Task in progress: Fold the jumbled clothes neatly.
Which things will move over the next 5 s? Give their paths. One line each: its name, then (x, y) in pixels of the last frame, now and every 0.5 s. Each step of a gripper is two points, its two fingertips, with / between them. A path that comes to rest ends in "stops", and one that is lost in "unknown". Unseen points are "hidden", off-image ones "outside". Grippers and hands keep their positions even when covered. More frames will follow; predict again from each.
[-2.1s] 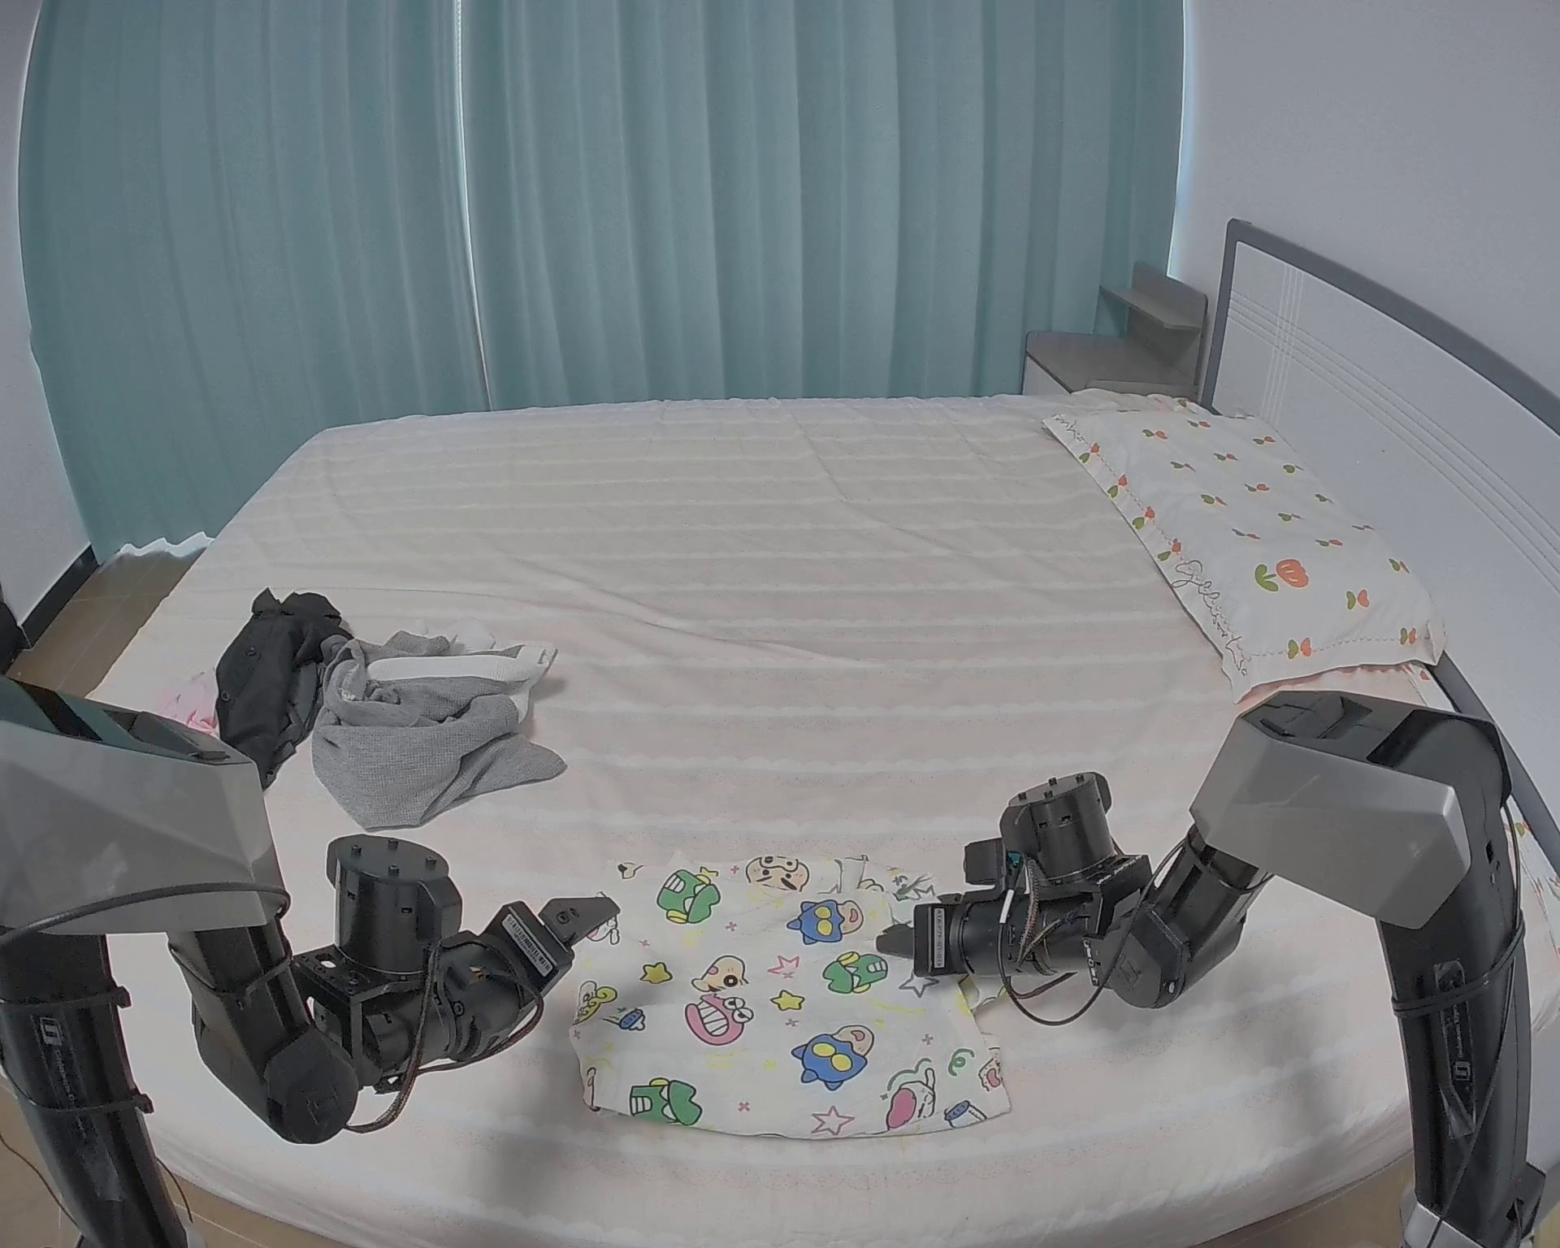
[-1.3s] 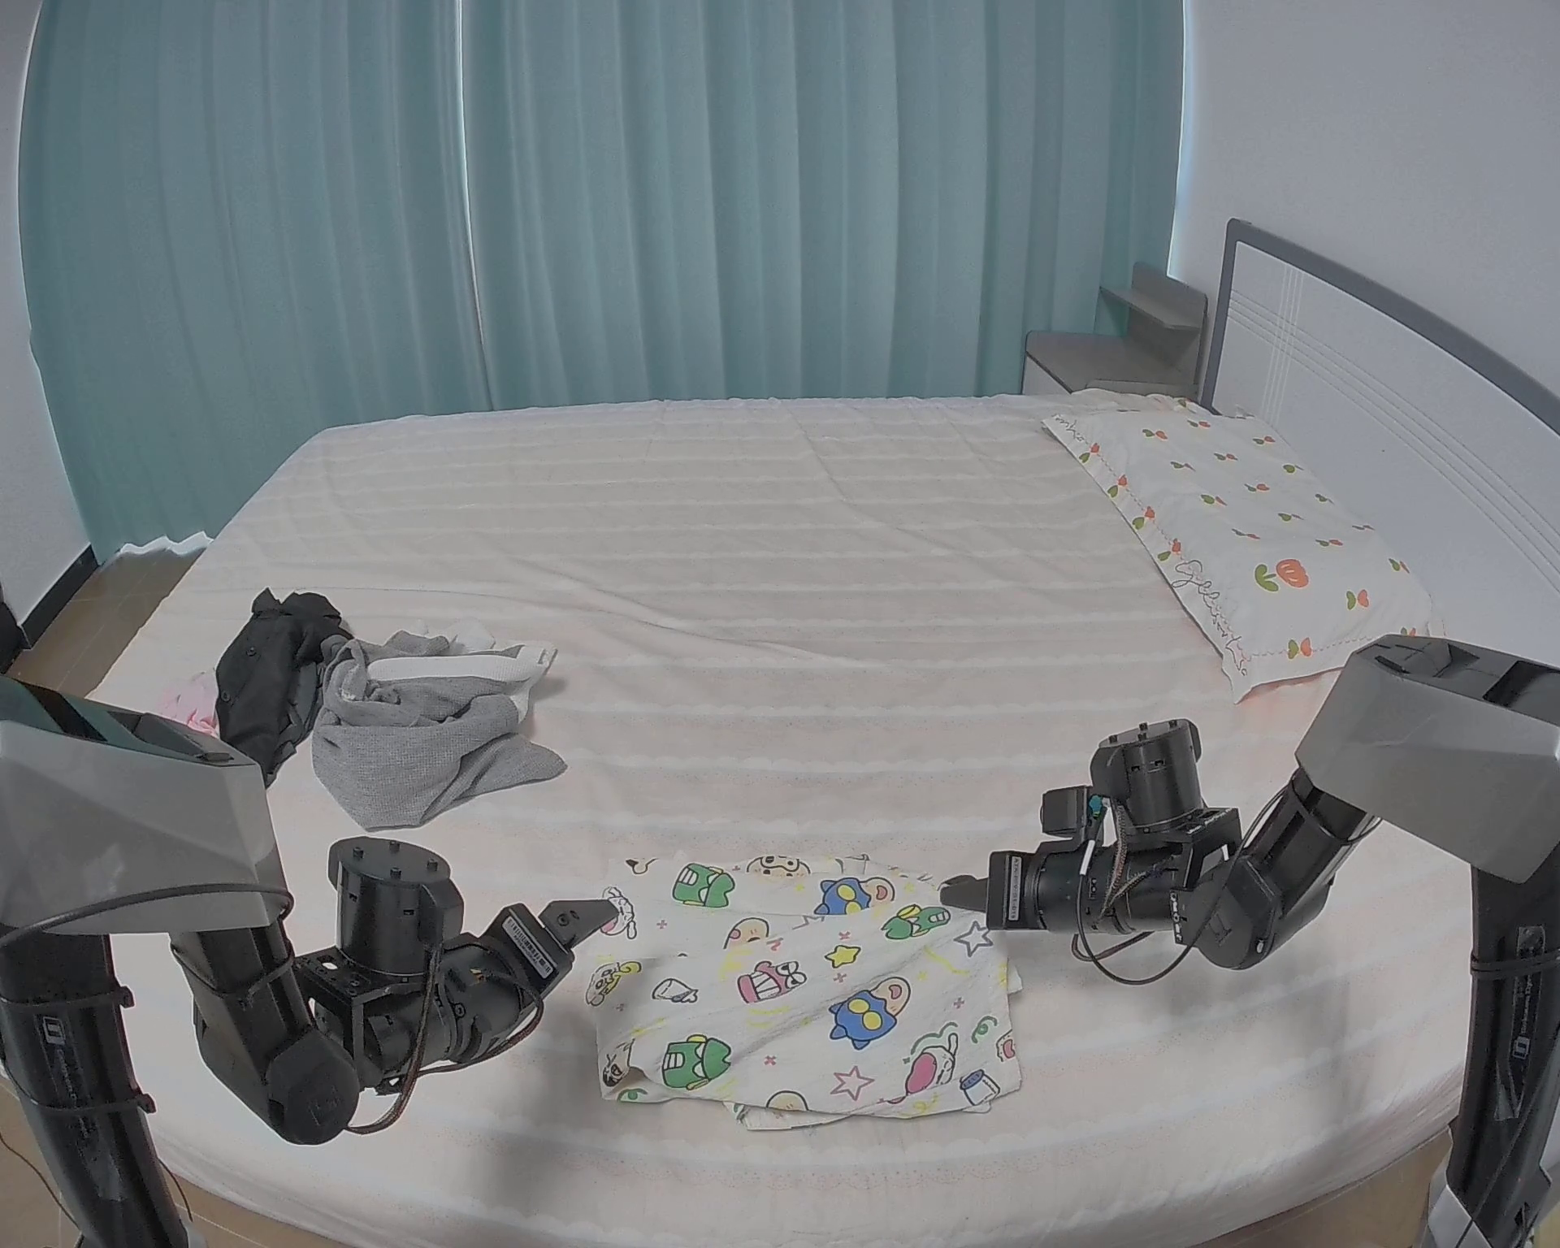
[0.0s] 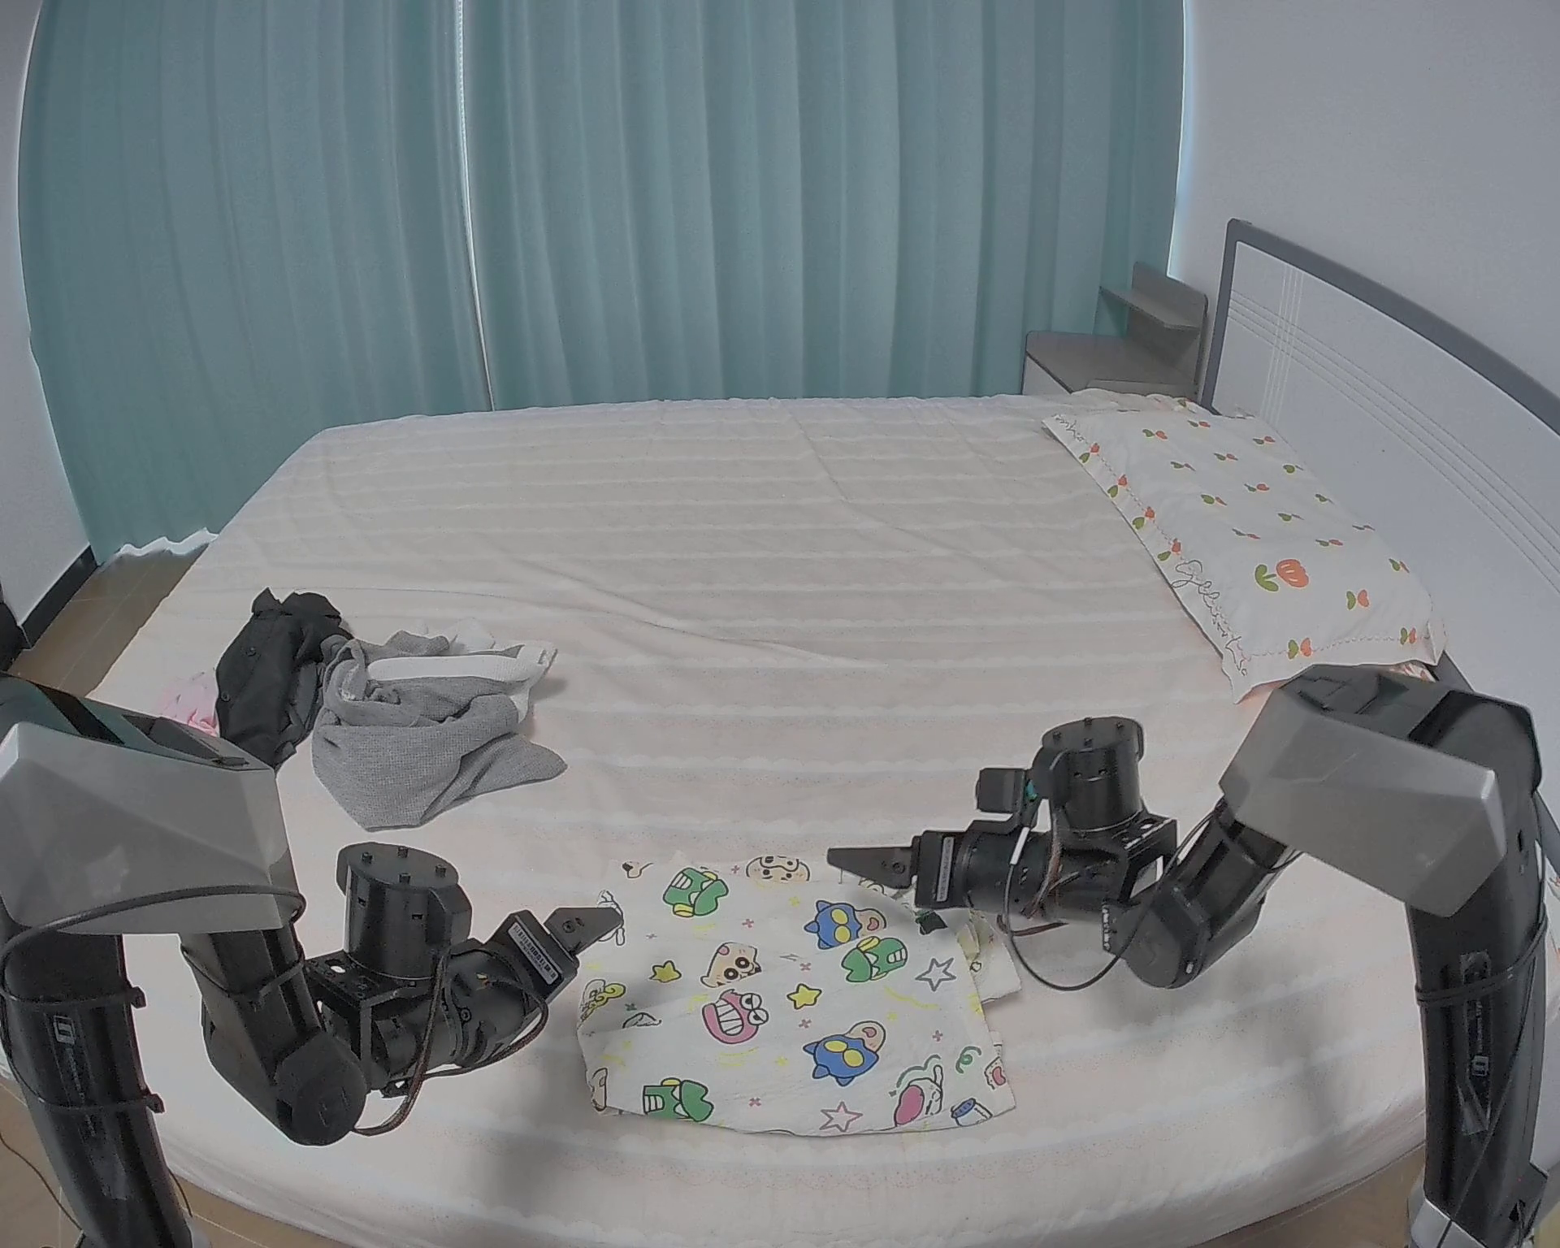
robot's left gripper: (542, 994)/(613, 920) (542, 998)/(613, 924) (543, 999)/(614, 926) (543, 999)/(614, 926) (544, 1000)/(615, 927) (535, 972)/(618, 910) (575, 985)/(671, 945) (600, 985)/(699, 953) stops
robot's right gripper: (827, 862)/(907, 862) (841, 900)/(925, 901) (871, 910)/(922, 910) (915, 879)/(920, 880) (936, 858)/(940, 858) (943, 908)/(1030, 913) (948, 961)/(1031, 963) (911, 949)/(995, 952) (966, 903)/(1054, 915) (906, 974)/(1001, 973) (848, 994)/(949, 985)

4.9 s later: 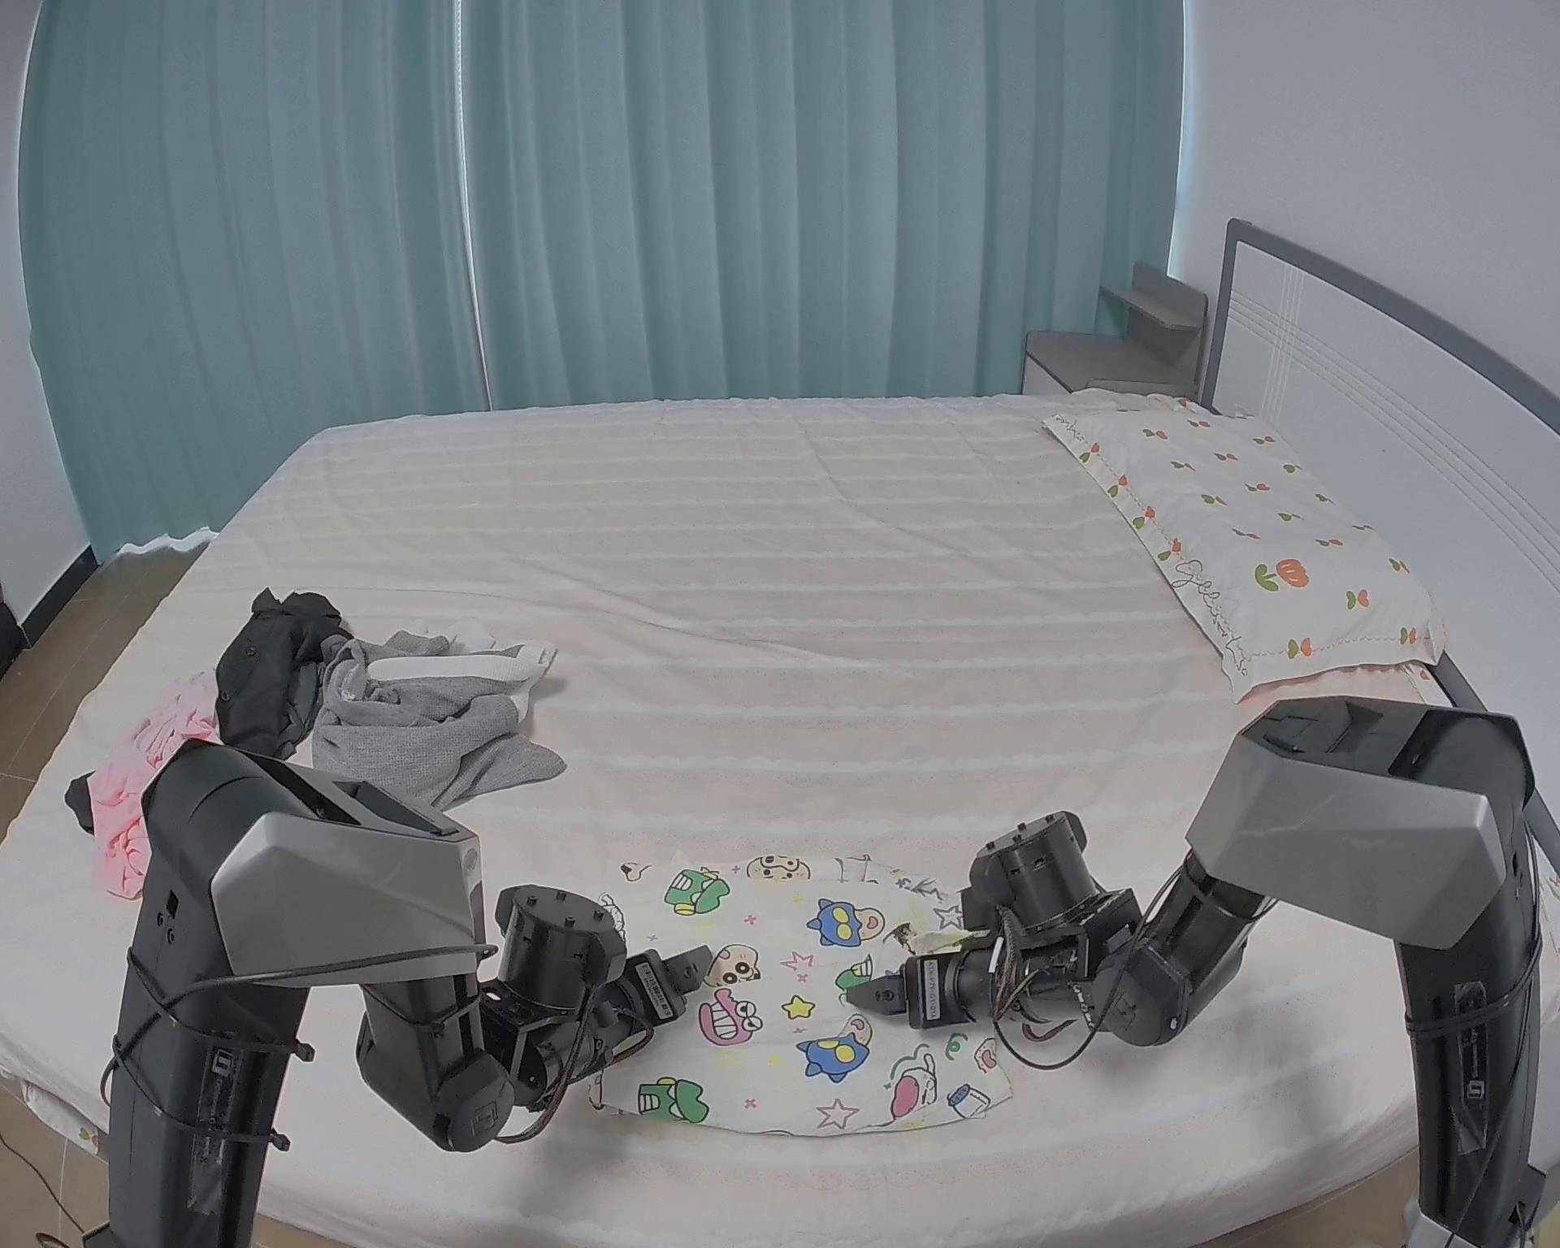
white cartoon-print shirt: (790, 995) (790, 995) (799, 992) (808, 990) (814, 990) (826, 987) (828, 987) (816, 997) (802, 1009) stops
robot's left gripper: (603, 987)/(701, 952) (631, 981)/(678, 965) (655, 972)/(662, 970) (668, 965)/(675, 962) (674, 955)/(681, 953) (686, 950)/(693, 948) (689, 947)/(696, 945) (672, 960)/(679, 958) (626, 980)/(688, 955) (565, 1016)/(675, 999) (502, 937)/(607, 905)
robot's right gripper: (853, 991)/(953, 981) (886, 991)/(902, 990) (902, 970)/(909, 971) (908, 958)/(916, 959) (912, 954)/(919, 955) (915, 947)/(923, 949) (922, 949)/(930, 950) (922, 959)/(929, 960) (896, 969)/(938, 972) (907, 1034)/(1009, 1012) (952, 1003)/(1059, 974)

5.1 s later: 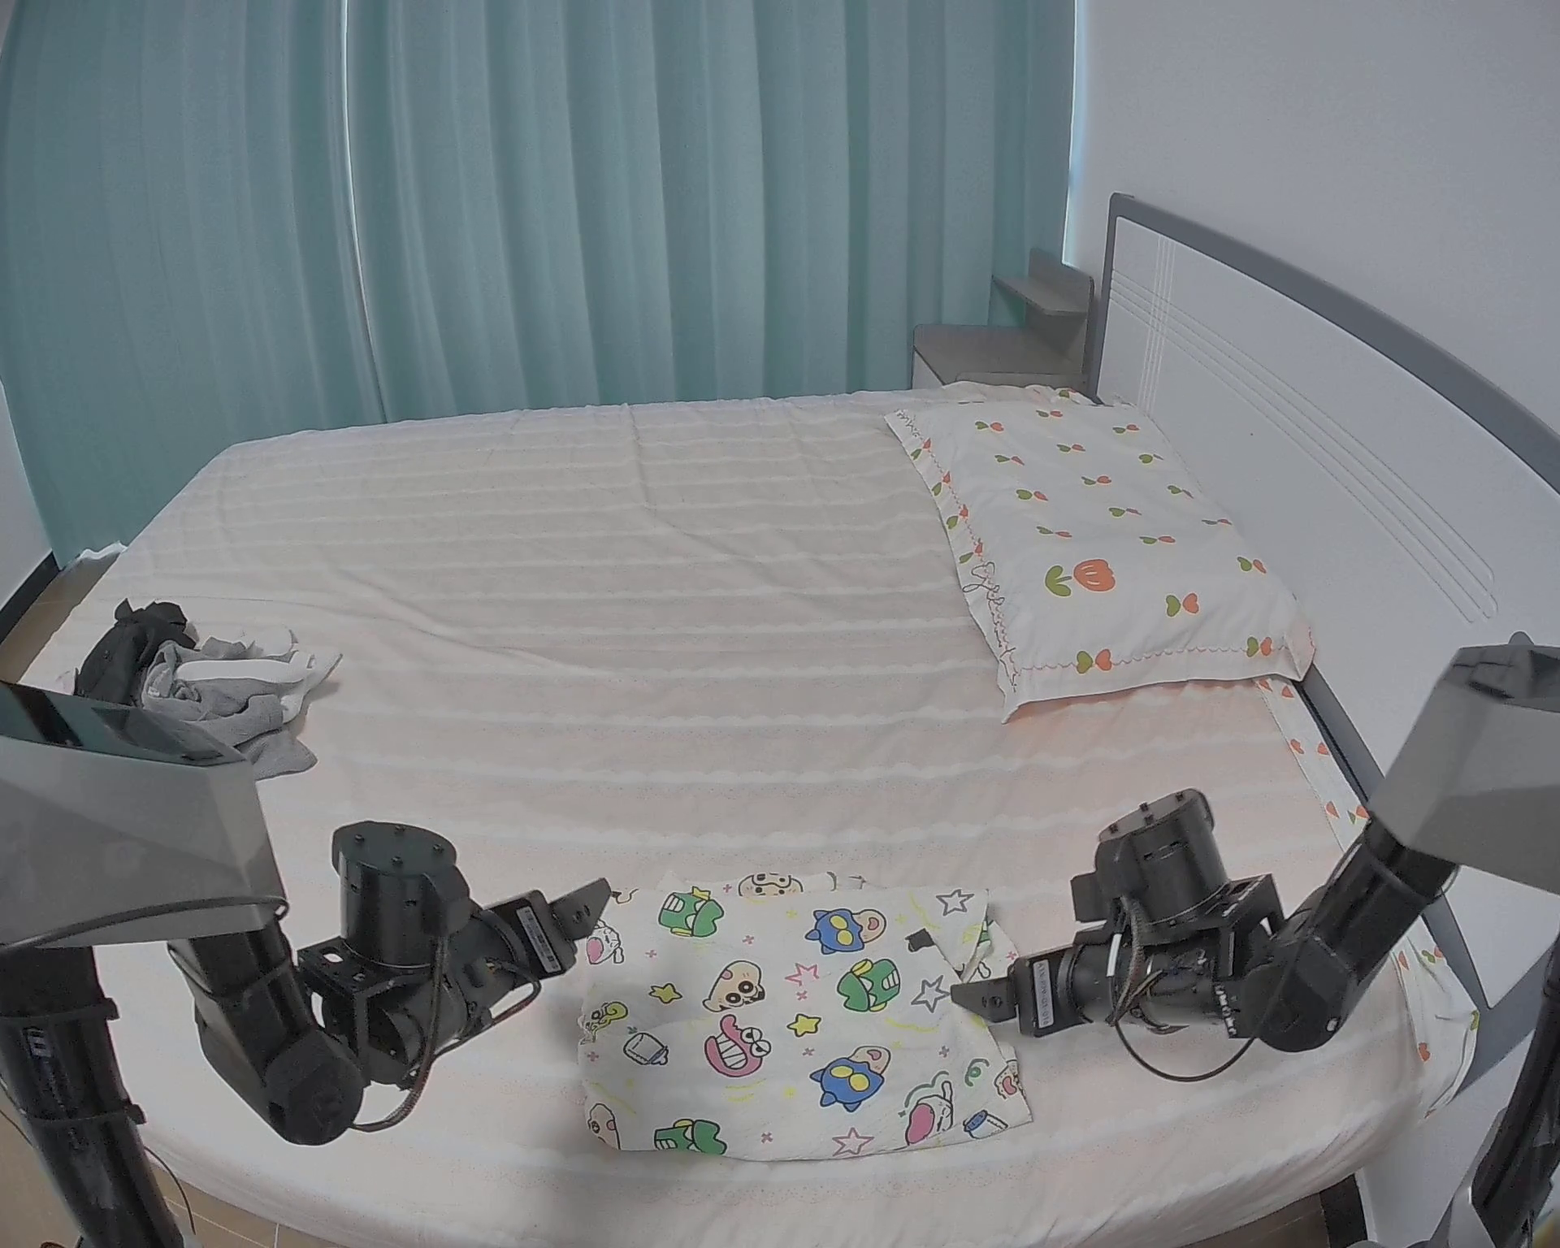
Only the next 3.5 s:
robot's left gripper: (486, 914)/(591, 878) (343, 827)/(451, 788) (150, 900)/(251, 907) outside/(85, 983) outside/(87, 1045) (78, 1029)/(188, 1104) (42, 992)/(157, 1085) (95, 1038)/(212, 1127)
robot's right gripper: (966, 977)/(1075, 950) (1150, 866)/(1256, 841) (1354, 937)/(1439, 890) (1452, 989)/(1539, 934) (1462, 1049)/outside (1466, 1050)/outside (1489, 1027)/outside (1488, 1029)/outside

